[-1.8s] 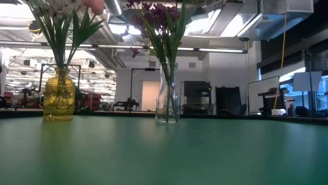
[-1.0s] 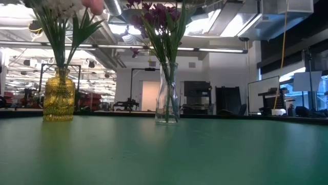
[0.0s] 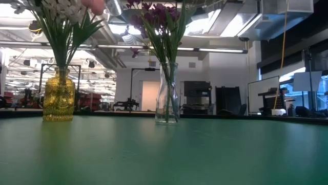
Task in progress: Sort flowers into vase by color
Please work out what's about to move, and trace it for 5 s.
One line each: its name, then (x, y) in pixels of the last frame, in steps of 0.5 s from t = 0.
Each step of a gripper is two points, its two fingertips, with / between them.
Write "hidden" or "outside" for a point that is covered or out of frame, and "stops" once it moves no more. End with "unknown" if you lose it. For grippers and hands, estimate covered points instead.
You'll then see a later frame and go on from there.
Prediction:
robot's left gripper: (73, 4)/outside (74, 2)/outside outside outside outside outside outside outside outside outside outside

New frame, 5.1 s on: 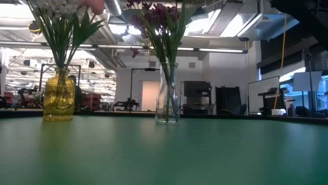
yellow glass vase: (59, 96) (58, 96) (53, 96) (47, 96) (43, 96) stops
white flower bunch: (56, 28) (52, 27) (45, 26) (38, 25) (32, 25) (35, 25) stops
pink tulip bunch: (83, 28) (82, 28) (78, 28) (73, 28) (69, 28) stops

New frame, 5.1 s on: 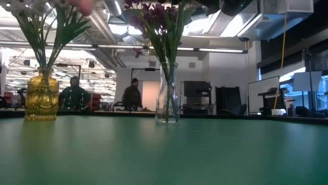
robot's right gripper: outside outside outside outside outside outside (194, 10)/(196, 14) (197, 5)/(198, 9) (197, 5)/(198, 10) (197, 5)/(197, 11) outside

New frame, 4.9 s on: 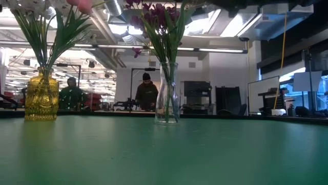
white flower bunch: (38, 29) (39, 30) (40, 31) (41, 32) (43, 32) stops
robot's left gripper: outside outside (60, 5)/(60, 5) (51, 6)/(51, 6) (50, 30)/(50, 30) (50, 30)/(50, 30) (58, 36)/(58, 36) stops
robot's right gripper: outside outside (236, 19)/(236, 19) (240, 34)/(240, 34) (239, 49)/(239, 49) (238, 55)/(238, 55) stops

